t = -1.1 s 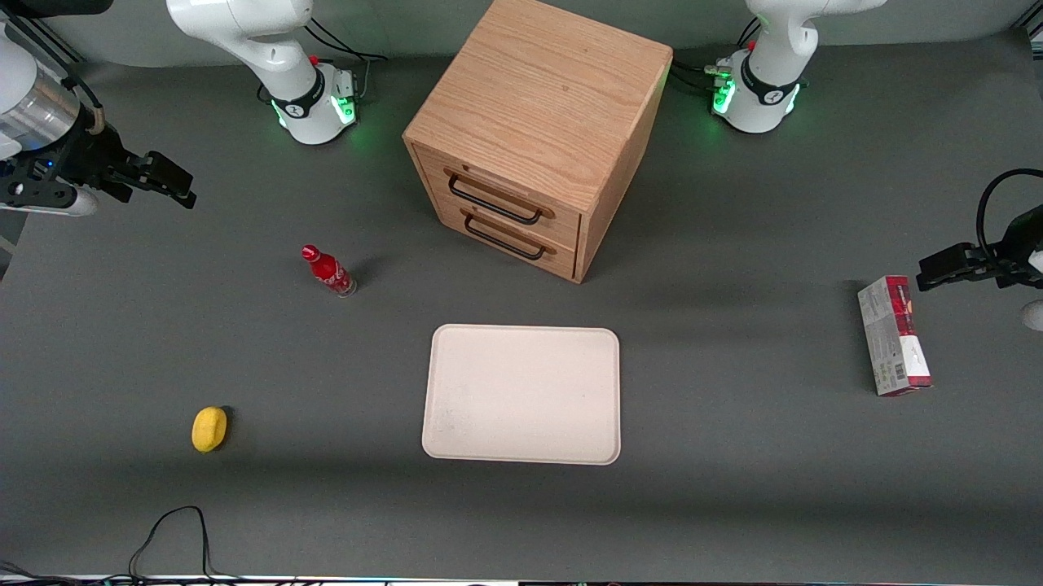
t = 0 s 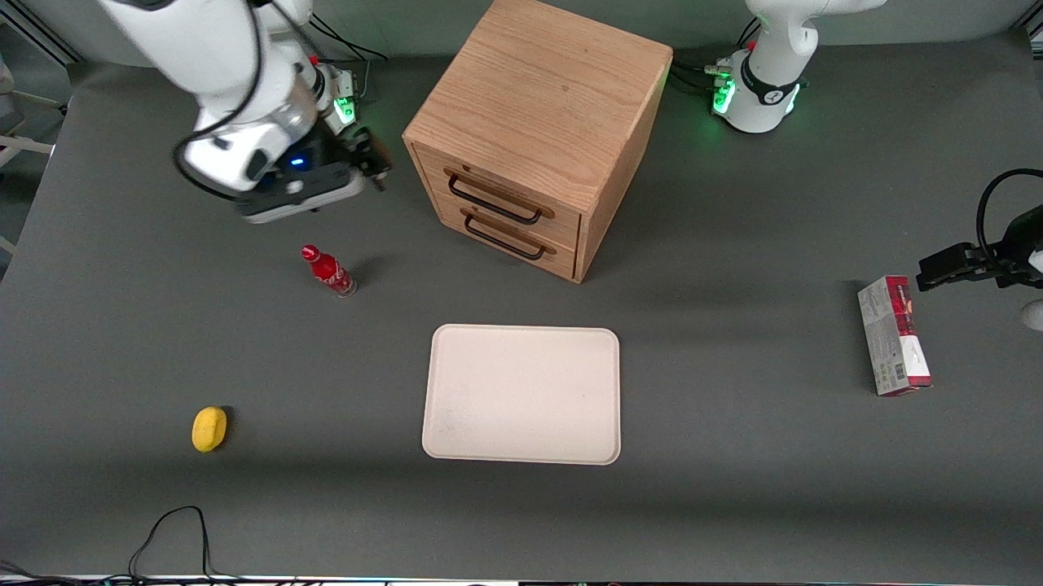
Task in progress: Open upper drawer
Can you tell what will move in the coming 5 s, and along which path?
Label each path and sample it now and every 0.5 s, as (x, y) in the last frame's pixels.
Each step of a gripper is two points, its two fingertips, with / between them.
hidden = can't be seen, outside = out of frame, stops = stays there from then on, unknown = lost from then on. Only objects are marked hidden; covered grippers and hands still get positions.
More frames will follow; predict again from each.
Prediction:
wooden upper drawer with black handle: (526, 146) (526, 146) (526, 146) (526, 146) (522, 154) (510, 176) (473, 242) (464, 257) stops
left gripper: (383, 186)/(389, 166) (435, 180)/(438, 176) (488, 174)/(486, 187) (493, 189)/(492, 200) (491, 204)/(489, 214) (475, 227)/(474, 237) (423, 291)/(423, 304) (359, 285)/(358, 289) (292, 257)/(289, 249) (225, 230)/(220, 210) (203, 219)/(200, 196)

